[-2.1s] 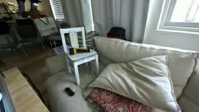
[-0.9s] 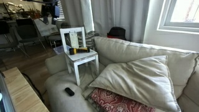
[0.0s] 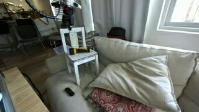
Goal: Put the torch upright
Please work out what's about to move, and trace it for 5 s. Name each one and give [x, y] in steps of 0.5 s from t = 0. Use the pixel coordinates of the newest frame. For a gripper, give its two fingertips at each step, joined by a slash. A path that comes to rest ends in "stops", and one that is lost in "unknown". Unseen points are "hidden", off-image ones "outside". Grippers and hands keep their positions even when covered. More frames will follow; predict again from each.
yellow and black torch: [79, 51] [79, 51] [79, 51] [79, 51] [79, 51] [79, 51] [79, 51] [79, 51] [79, 51] [80, 49] [81, 46]
gripper: [70, 31]/[65, 29] [71, 32]/[66, 30] [78, 40]/[74, 37] [79, 46]/[76, 42] [82, 49]/[79, 45] [85, 51]/[82, 48] [85, 52]/[82, 49] [85, 54]/[83, 51] [85, 54]/[84, 52] [86, 51]/[85, 50] [87, 47]/[85, 46]

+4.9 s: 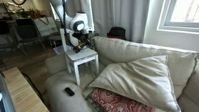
yellow and black torch: [81, 46] [81, 45] [81, 45] [82, 43] [81, 42] [80, 43] [80, 43] [80, 45] [79, 46] [76, 46] [74, 44]
gripper: [87, 47]/[86, 46] [85, 45]/[84, 44] [85, 45]/[84, 45] [87, 42]/[85, 42] [85, 38]/[84, 38] [82, 37]/[81, 37] [82, 37]/[80, 37] [81, 36]/[79, 36] [78, 38]/[76, 38] [76, 38]/[74, 38] [75, 36]/[73, 36]

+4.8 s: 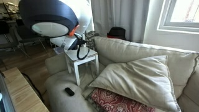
yellow and black torch: [74, 44] hidden hidden hidden hidden hidden hidden [80, 45] hidden hidden hidden
gripper: [74, 35]/[72, 35] [78, 38]/[76, 38] [80, 39]/[78, 39] [82, 38]/[78, 39] [86, 39]/[78, 40] [83, 41]/[79, 41] [83, 41]/[78, 42] [81, 42]/[77, 43] [82, 42]/[74, 43] [87, 44]/[78, 45] [94, 37]/[85, 38]

